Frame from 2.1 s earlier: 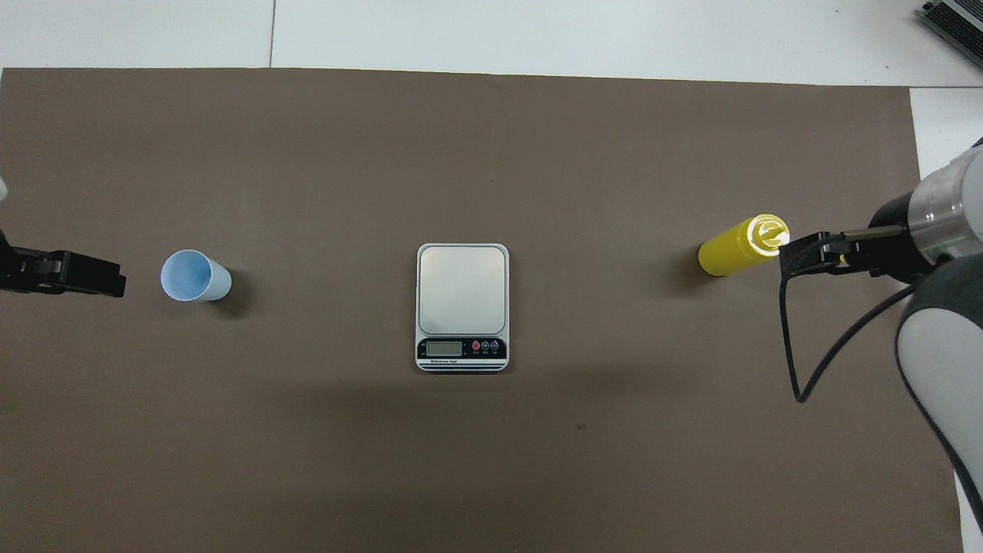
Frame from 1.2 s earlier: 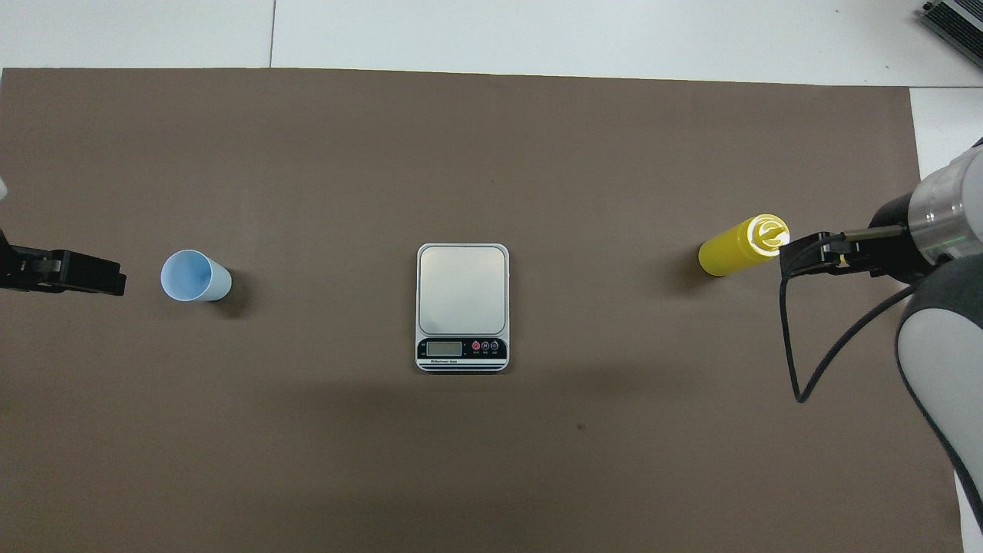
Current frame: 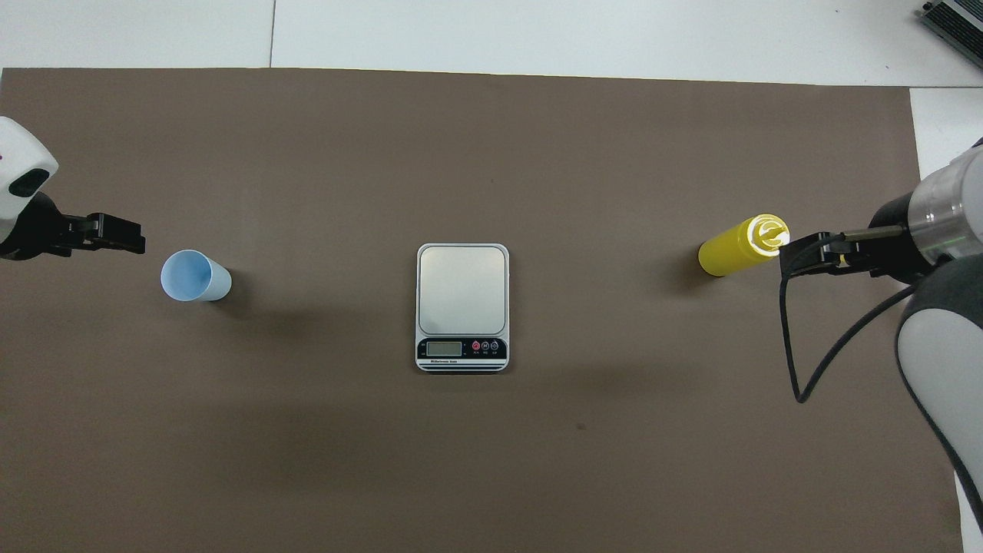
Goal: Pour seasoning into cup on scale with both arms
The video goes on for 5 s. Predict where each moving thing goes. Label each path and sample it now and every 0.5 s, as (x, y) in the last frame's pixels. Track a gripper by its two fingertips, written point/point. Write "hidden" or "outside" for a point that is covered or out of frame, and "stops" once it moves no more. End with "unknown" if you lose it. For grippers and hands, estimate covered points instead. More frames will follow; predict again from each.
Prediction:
light blue cup: (197, 276) (197, 276) (197, 276) (197, 276) (197, 276) (194, 275) (184, 249) (261, 229) (374, 234) (439, 256) (461, 285)
robot's left gripper: (133, 243)/(62, 246) (153, 251)/(90, 256) (173, 270)/(114, 277) (187, 273)/(131, 282) (185, 274)/(143, 281) (167, 277)/(166, 277) (150, 249)/(148, 250) (238, 233)/(236, 233) (348, 240)/(346, 240) (423, 261)/(421, 262) (440, 293)/(438, 293)

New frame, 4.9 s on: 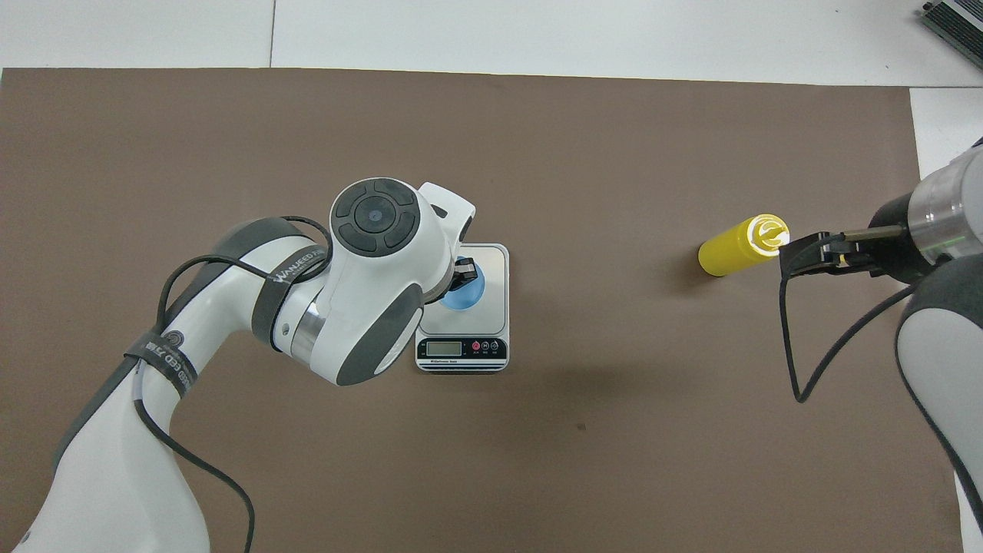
robot's left gripper: (436, 288)/(434, 289) (442, 290)/(440, 291) (438, 289)/(436, 289) (438, 290)/(433, 291) (444, 271)/(402, 284) (361, 221)/(295, 236) (248, 225)/(173, 229) (166, 256)/(83, 256) (116, 263)/(32, 261) (125, 266)/(40, 262) (119, 270)/(32, 265)
robot's right gripper: (872, 265)/(789, 268) (872, 265)/(789, 268) (872, 269)/(789, 272) (872, 265)/(789, 267) (871, 244)/(788, 246) (875, 248)/(791, 249) (913, 267)/(832, 265) (900, 283)/(839, 298) (878, 280)/(834, 312) (845, 275)/(814, 314) (813, 268)/(786, 308)

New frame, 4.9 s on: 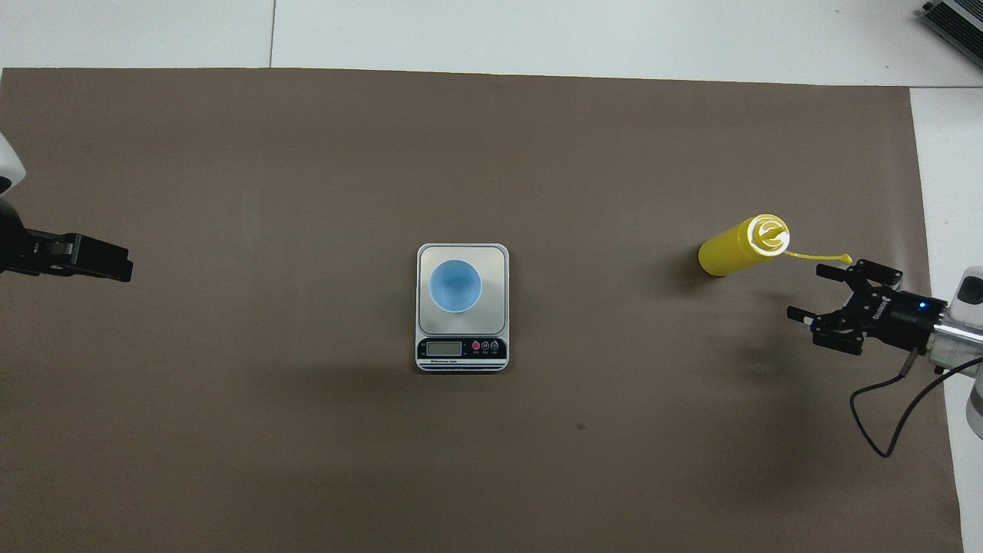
yellow squeeze bottle: (742, 246) (742, 246) (742, 246) (742, 246) (742, 242) (738, 241) (733, 232) (732, 213) (730, 180) (697, 153) (651, 154)
robot's left gripper: (119, 269)/(32, 264) (106, 267)/(17, 263) (105, 268)/(15, 264) (102, 272)/(12, 268) (91, 272)/(1, 271) stops
robot's right gripper: (816, 269)/(789, 309) (773, 269)/(751, 309) (759, 249)/(738, 289) (752, 230)/(729, 271) (750, 219)/(723, 258) (740, 219)/(714, 258) (716, 218)/(698, 243) (717, 197)/(700, 221) (717, 166)/(698, 192) (684, 140)/(664, 167) (644, 145)/(626, 176)

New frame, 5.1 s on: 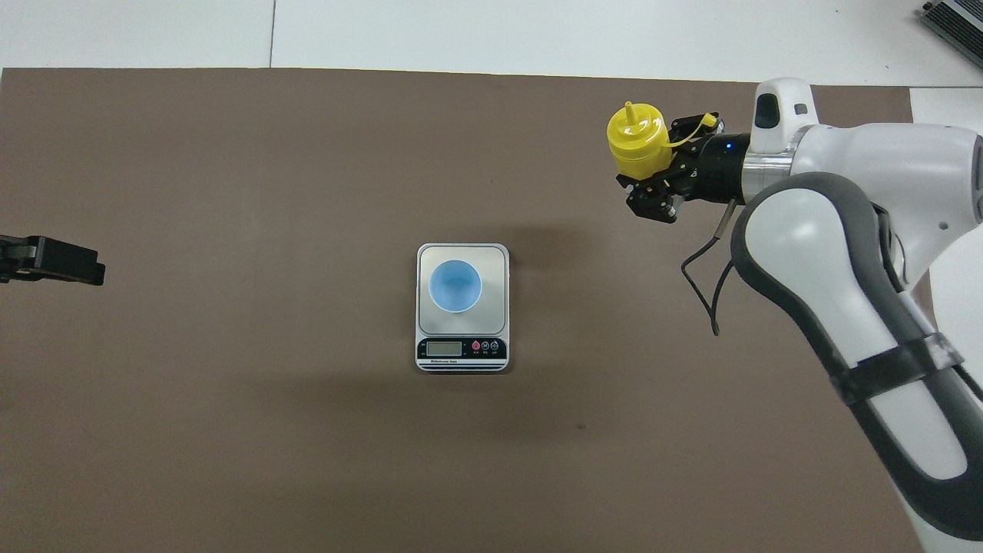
yellow squeeze bottle: (644, 155) (593, 186) (585, 194) (557, 211) (560, 211) (558, 211) (556, 213) (547, 221) stops
robot's right gripper: (636, 148)/(618, 180) (585, 175)/(572, 211) (582, 184)/(572, 222) (566, 188)/(563, 227) (559, 185)/(565, 222) (558, 184)/(568, 220) (547, 191)/(561, 223) (540, 197)/(557, 227) stops

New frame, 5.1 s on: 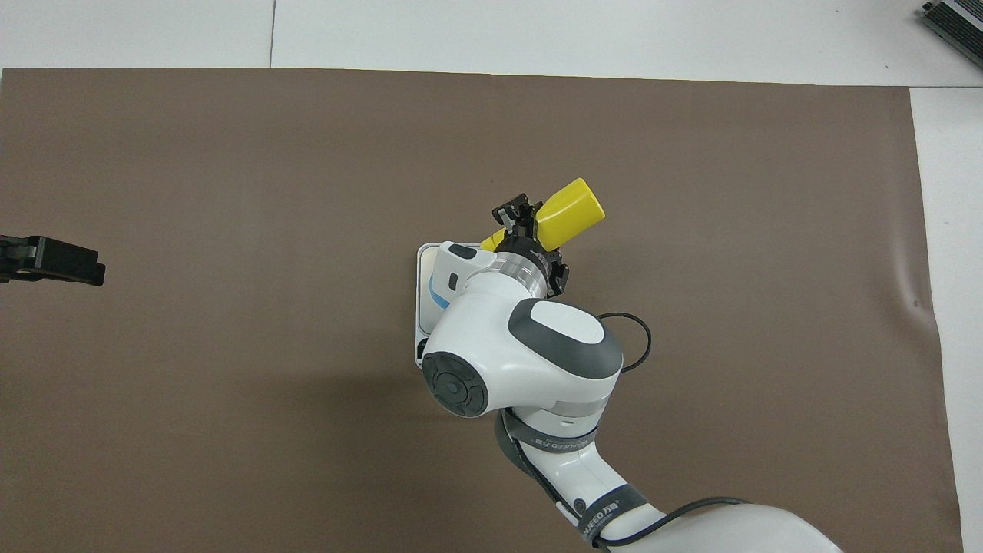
yellow squeeze bottle: (542, 227) (542, 227) (549, 226) (565, 224) (585, 220) (646, 216) (704, 215) (743, 236) (764, 257) (762, 261) (761, 267)
robot's right gripper: (537, 203)/(554, 233) (537, 202)/(554, 232) (544, 204)/(554, 237) (573, 199)/(569, 236) (606, 203)/(593, 241) (658, 203)/(646, 242) (711, 204)/(699, 241) (723, 222)/(712, 256) (745, 241)/(735, 274) (744, 245)/(733, 276) (737, 255)/(728, 284)

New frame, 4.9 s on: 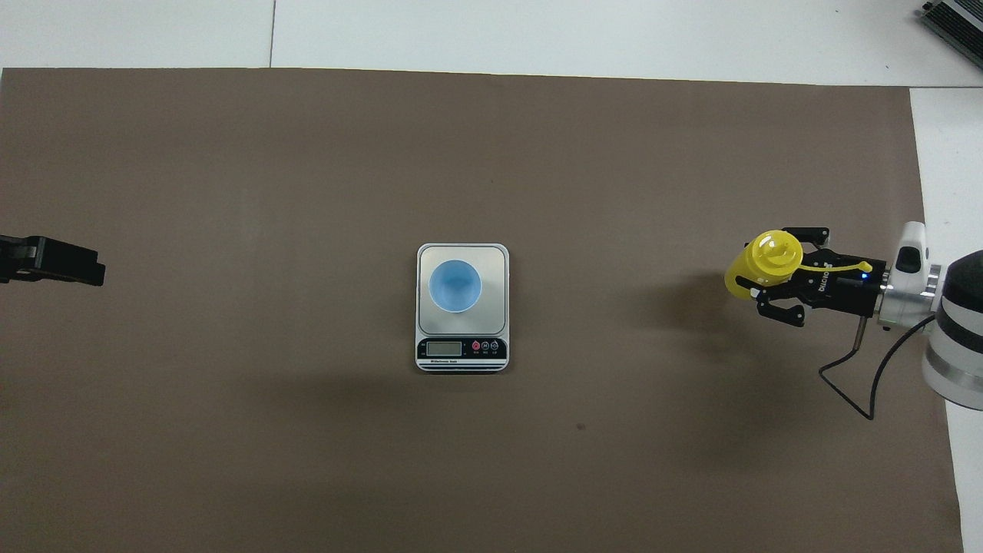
yellow squeeze bottle: (762, 264) (760, 276) (759, 284) (761, 288) stops
robot's right gripper: (737, 250)/(728, 280) (742, 261)/(733, 290) (744, 262)/(733, 298) (752, 258)/(737, 306) (769, 266)/(753, 315) (809, 290)/(794, 341) (842, 282)/(827, 335) (917, 248)/(900, 308) (929, 226)/(898, 285) (904, 232)/(842, 269) (885, 237)/(800, 252)

